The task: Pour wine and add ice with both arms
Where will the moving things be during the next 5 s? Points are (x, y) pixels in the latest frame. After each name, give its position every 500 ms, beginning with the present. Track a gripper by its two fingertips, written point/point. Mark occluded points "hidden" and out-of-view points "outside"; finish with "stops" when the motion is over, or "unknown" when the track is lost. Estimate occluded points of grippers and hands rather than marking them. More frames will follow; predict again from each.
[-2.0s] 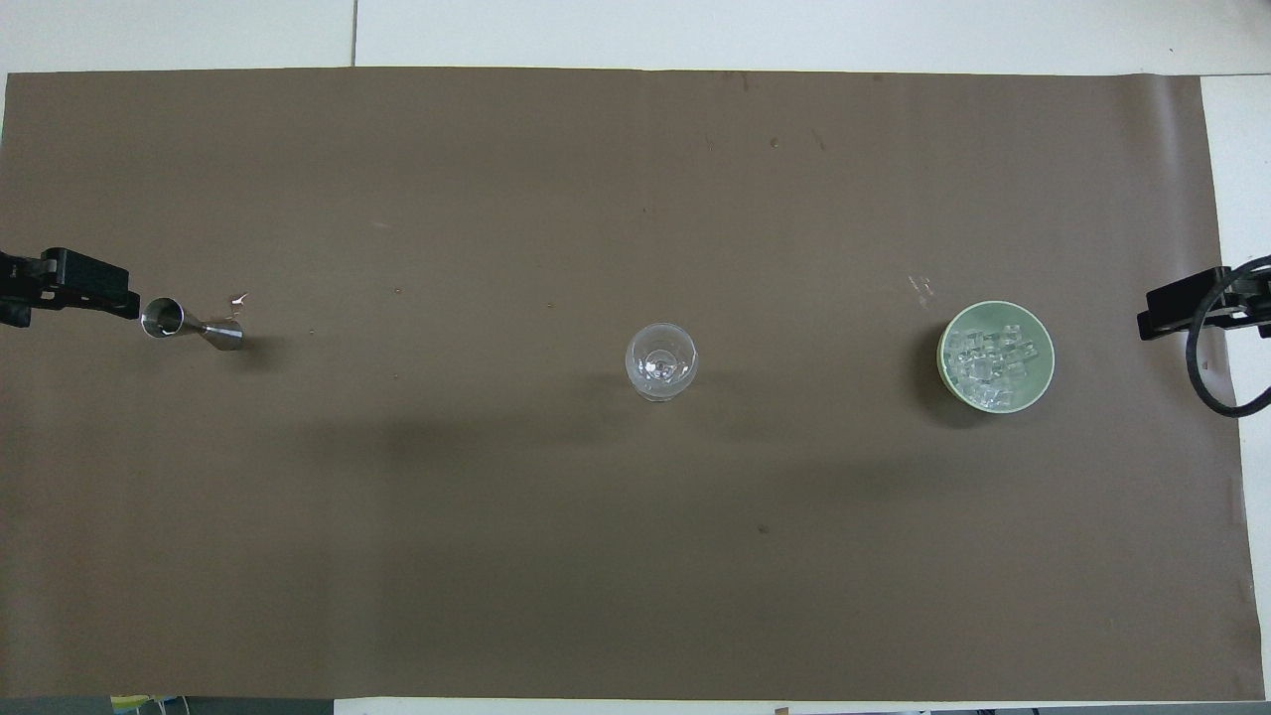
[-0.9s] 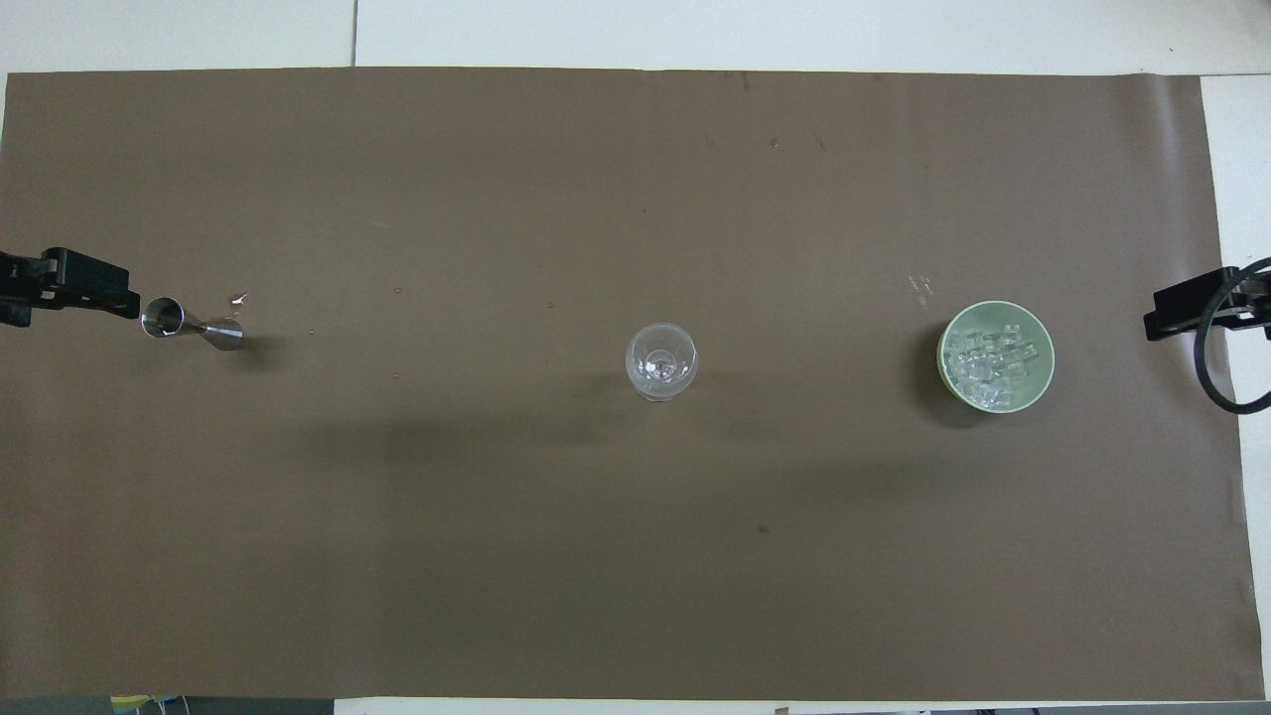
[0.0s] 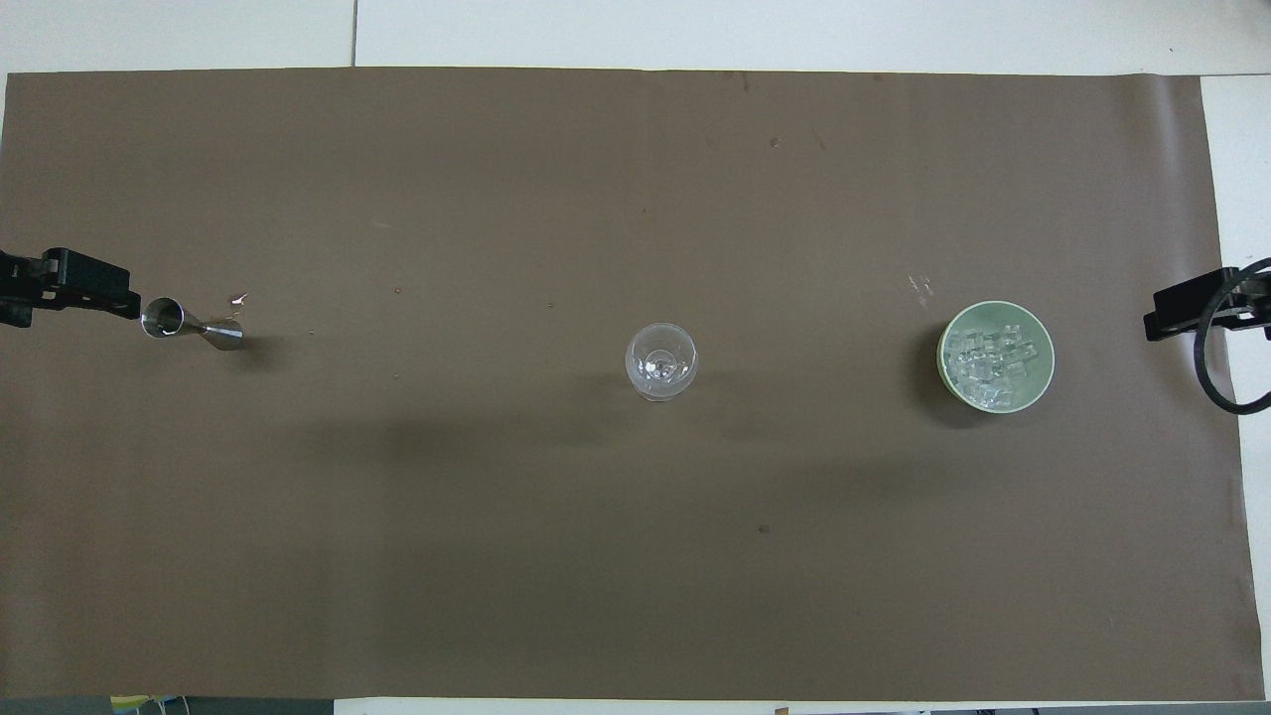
robot's left gripper: (129, 306)/(26, 315) (158, 253)/(63, 262) (186, 206)/(100, 218) (131, 244)/(61, 299) (161, 237)/(110, 308) (158, 228)/(120, 306) (119, 239)/(107, 320) (132, 278)/(132, 349) (160, 315)/(167, 382) (171, 320)/(192, 384) (179, 309)/(204, 372)

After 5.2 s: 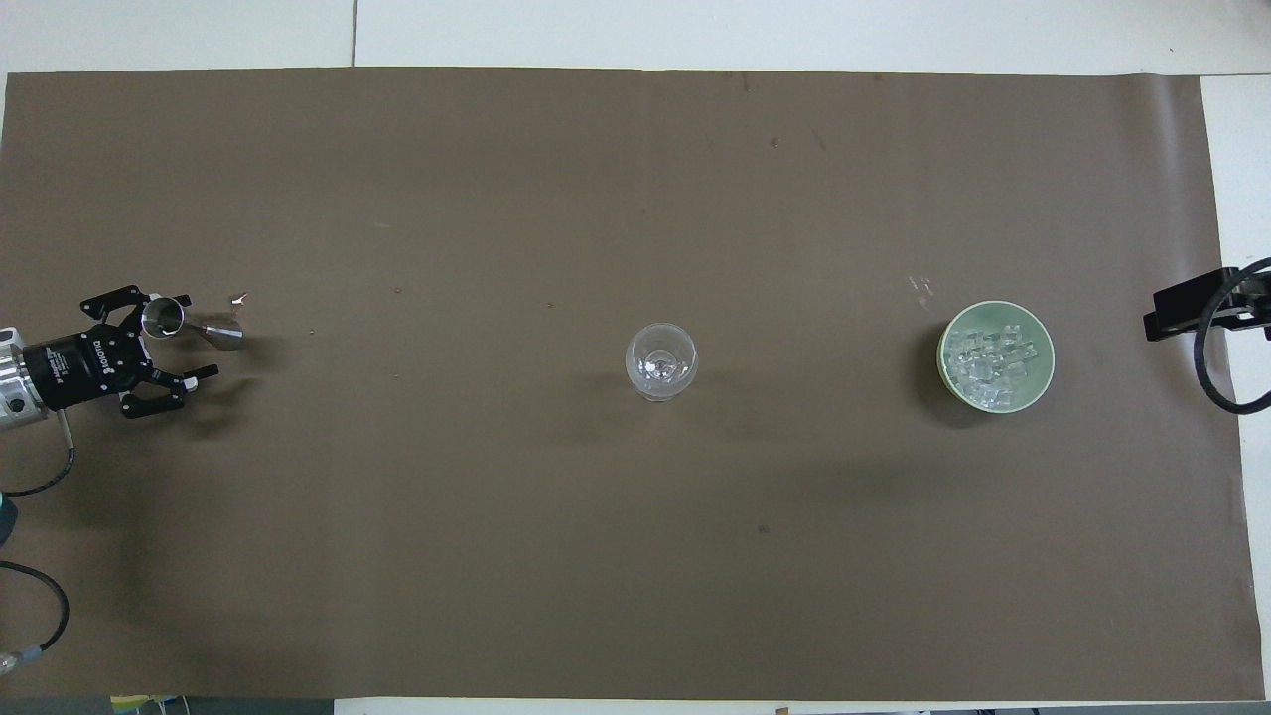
steel jigger: (191, 326) (191, 326) (189, 323) (186, 316) (202, 302) (279, 273) (399, 238) (548, 269) (590, 306) (616, 330) (622, 328)
robot's left gripper: (187, 301)/(213, 364) (184, 296)/(212, 359) (206, 304)/(221, 336) (202, 305)/(209, 319) (210, 293)/(217, 309) (308, 262)/(312, 280) (420, 232)/(424, 251) (549, 267)/(552, 287) (575, 301)/(575, 321) (590, 320)/(588, 339) (590, 312)/(588, 331)

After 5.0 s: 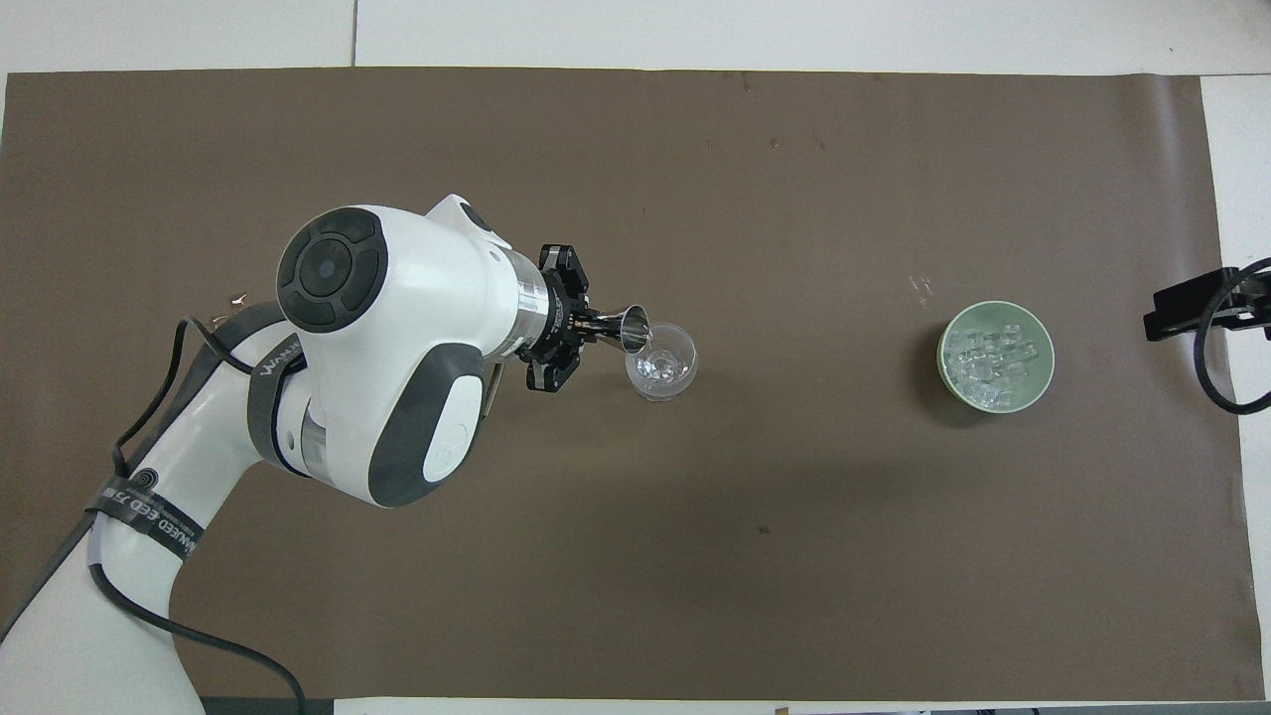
steel jigger: (622, 328) (619, 329) (619, 335) (627, 344) (632, 346) hidden hidden (594, 310) (460, 247) (309, 198) (198, 207)
robot's left gripper: (590, 312)/(588, 331) (585, 308)/(582, 327) (584, 310)/(579, 330) (596, 319)/(591, 338) (592, 311)/(586, 331) (592, 311)/(586, 331) (587, 305)/(581, 324) (576, 298)/(574, 319) (454, 228)/(454, 249) (293, 191)/(300, 210) (213, 201)/(221, 218)
robot's right gripper: (1268, 325)/(1155, 327) (1268, 325)/(1155, 327) (1268, 325)/(1155, 327) (1268, 325)/(1155, 327) (1268, 325)/(1155, 327) (1268, 325)/(1155, 327) (1268, 325)/(1155, 327) (1257, 324)/(1145, 327) (1178, 324)/(1077, 330) (1091, 334)/(1007, 339) (1044, 353)/(978, 357)

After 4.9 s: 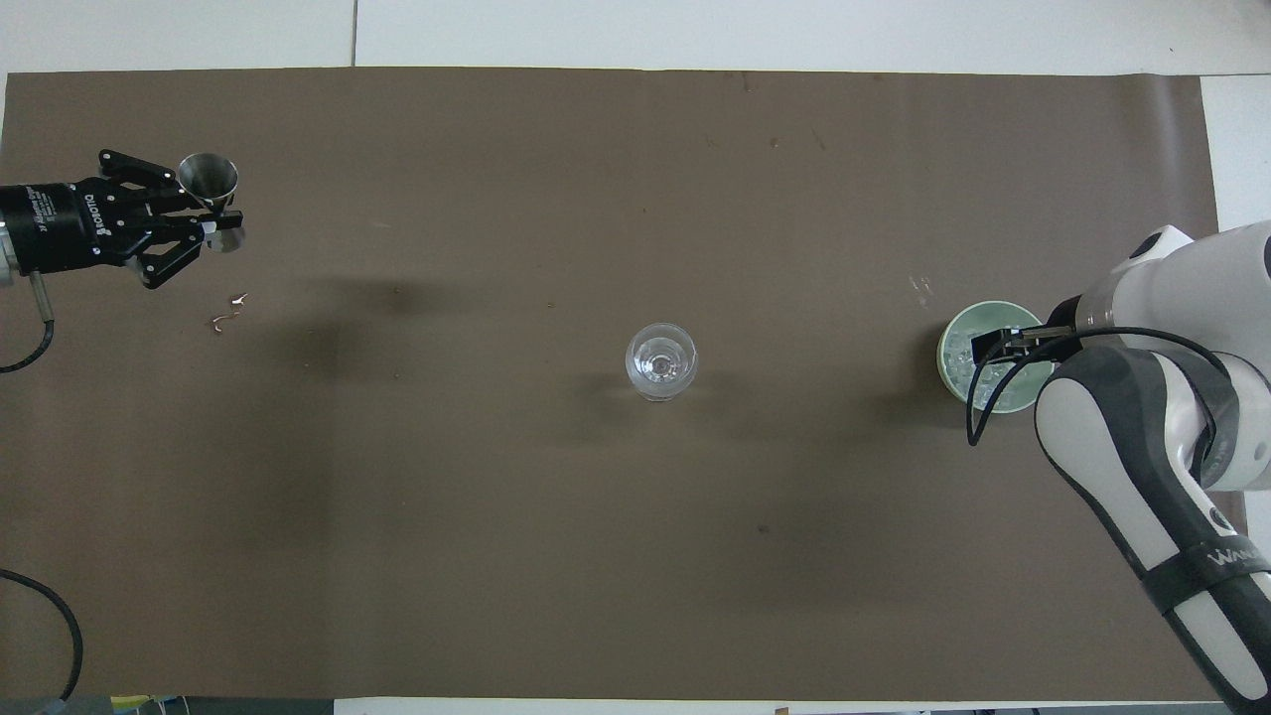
steel jigger: (213, 201) (154, 228) (156, 279) (177, 305) (191, 315) stops
robot's left gripper: (227, 197)/(235, 214) (169, 223)/(177, 238) (166, 267)/(176, 280) (187, 297)/(198, 309) (200, 302)/(211, 313) (200, 290)/(212, 300) (196, 286)/(220, 306) (173, 312)/(217, 365) (127, 349)/(144, 420) (96, 319)/(72, 393) (78, 245)/(29, 322)
robot's right gripper: (1050, 351)/(979, 355) (1030, 354)/(971, 359) (1013, 351)/(961, 357) (1018, 353)/(968, 360) (1013, 355)/(968, 361) (1002, 358)/(973, 363) (995, 362)/(977, 364) (1002, 352)/(984, 355) (1010, 316)/(989, 320) (868, 305)/(842, 305) (712, 339)/(687, 338)

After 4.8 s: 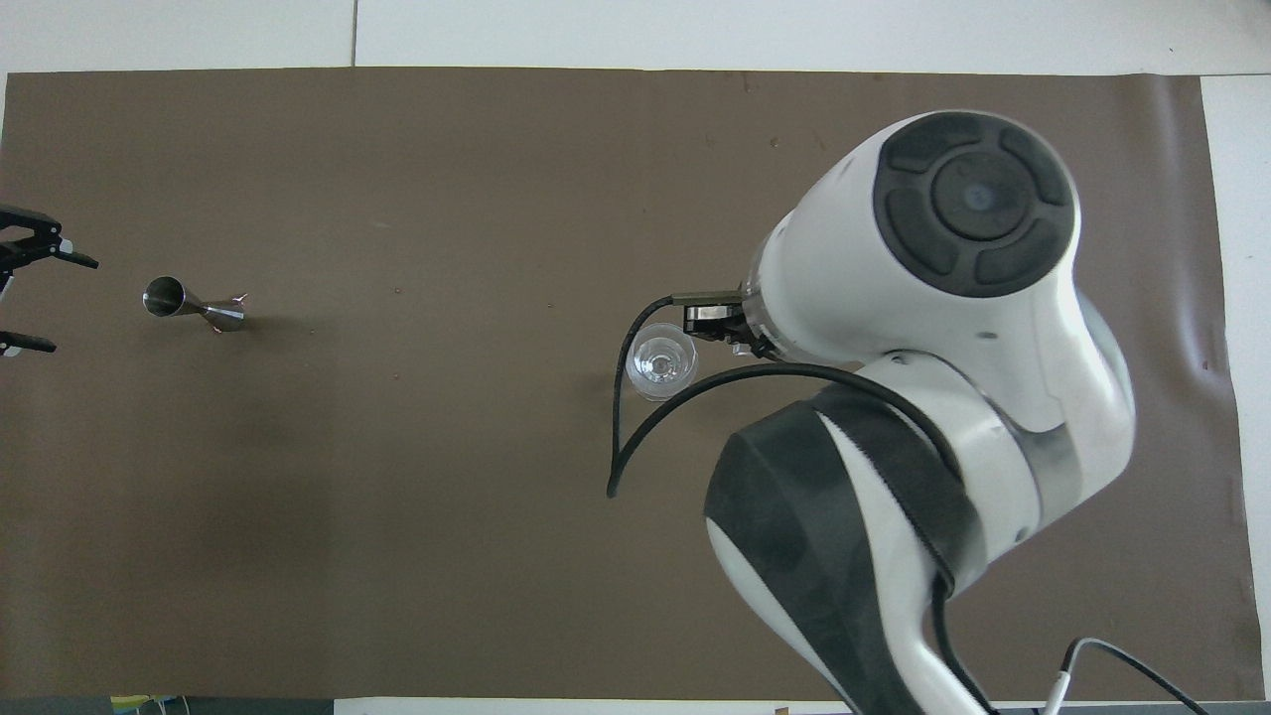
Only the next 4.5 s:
robot's left gripper: (86, 265)/(48, 342) (132, 218)/(74, 290) (179, 171)/(122, 241) (162, 216)/(73, 250) (114, 281)/(11, 293) (122, 315)/(17, 318) (133, 319)/(29, 320) stops
robot's right gripper: (764, 332)/(738, 331) (679, 341)/(655, 341) (676, 358)/(653, 359) (688, 357)/(642, 357) (731, 324)/(677, 323) (958, 277)/(851, 270) (1205, 305)/(1084, 295) (1238, 320)/(1118, 308) outside/(1159, 313) outside/(1184, 322)

